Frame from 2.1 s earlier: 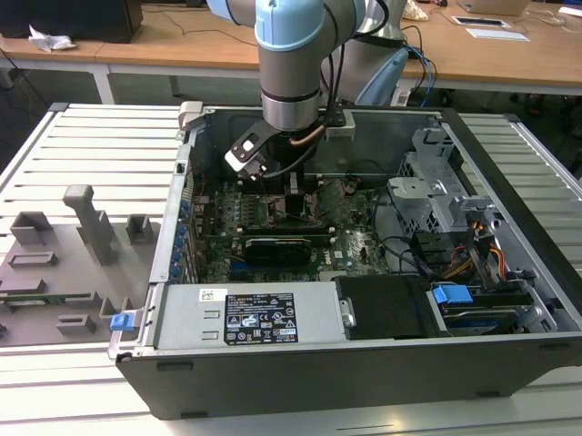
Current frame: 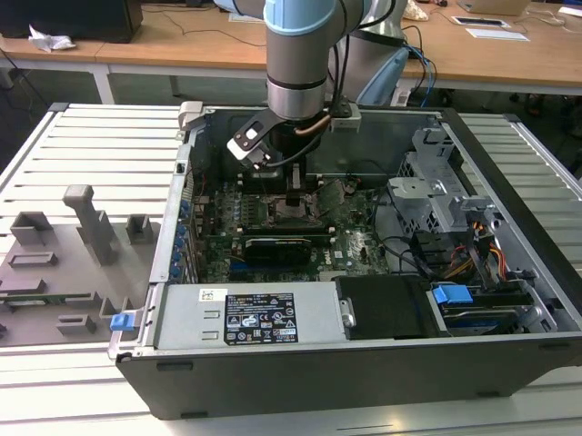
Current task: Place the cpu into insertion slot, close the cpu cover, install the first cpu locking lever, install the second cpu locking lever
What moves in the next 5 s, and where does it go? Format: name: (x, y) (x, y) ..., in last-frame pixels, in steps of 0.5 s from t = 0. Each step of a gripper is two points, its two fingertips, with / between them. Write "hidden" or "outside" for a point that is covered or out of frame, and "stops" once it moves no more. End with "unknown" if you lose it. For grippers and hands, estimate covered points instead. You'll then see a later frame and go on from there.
gripper: (293, 206)/(293, 206) (293, 205)/(293, 204) (293, 200)/(293, 200) (293, 191)/(293, 191) (293, 182)/(293, 182) (296, 183)/(296, 183) (308, 183)/(308, 183) (312, 183)/(312, 183) (321, 183)/(321, 183) (328, 184)/(328, 184) (332, 184)/(332, 184)

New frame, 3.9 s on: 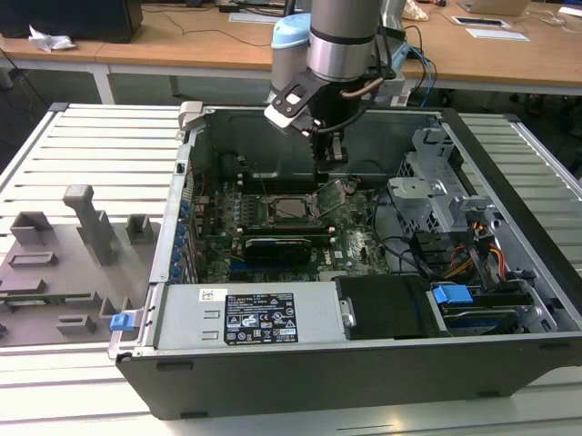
gripper: (320, 183)/(319, 183) (326, 184)/(326, 183) (332, 184)/(332, 184) (333, 185)/(333, 185) (340, 186)/(340, 186) (344, 186)/(344, 186) (348, 186)/(348, 186) (351, 187)/(351, 187) (354, 188)/(354, 187) stops

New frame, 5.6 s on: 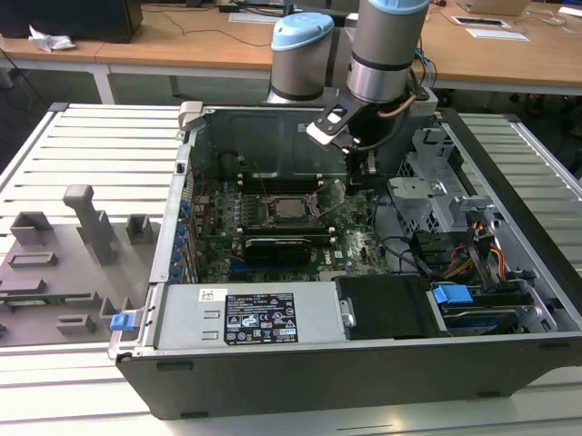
metal CPU socket cover: (328, 198) (321, 196) (313, 197) (305, 201) (297, 205) (293, 207) stops
gripper: (352, 193)/(352, 193) (344, 193)/(344, 193) (334, 194)/(334, 193) (328, 194)/(328, 193) (321, 194)/(321, 193) (313, 194)/(313, 193) (307, 194)/(307, 194) (303, 194)/(303, 194) (301, 194)/(301, 194) stops

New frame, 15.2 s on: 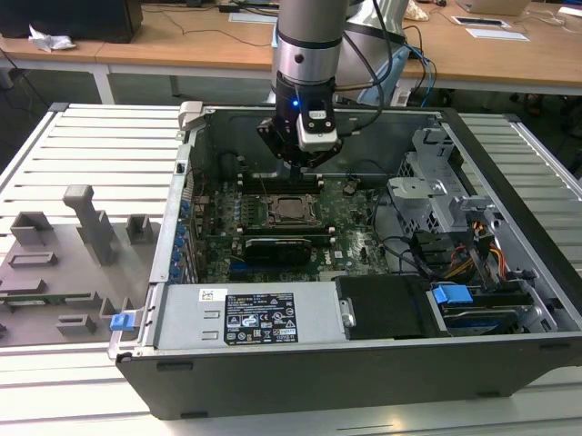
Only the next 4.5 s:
gripper: (296, 183)/(296, 183) (296, 183)/(296, 183) (296, 183)/(296, 183) (296, 183)/(295, 183) (296, 183)/(295, 183) (295, 183)/(295, 183) (295, 183)/(295, 183) (293, 183)/(293, 183) (283, 183)/(283, 183) (274, 183)/(274, 183)

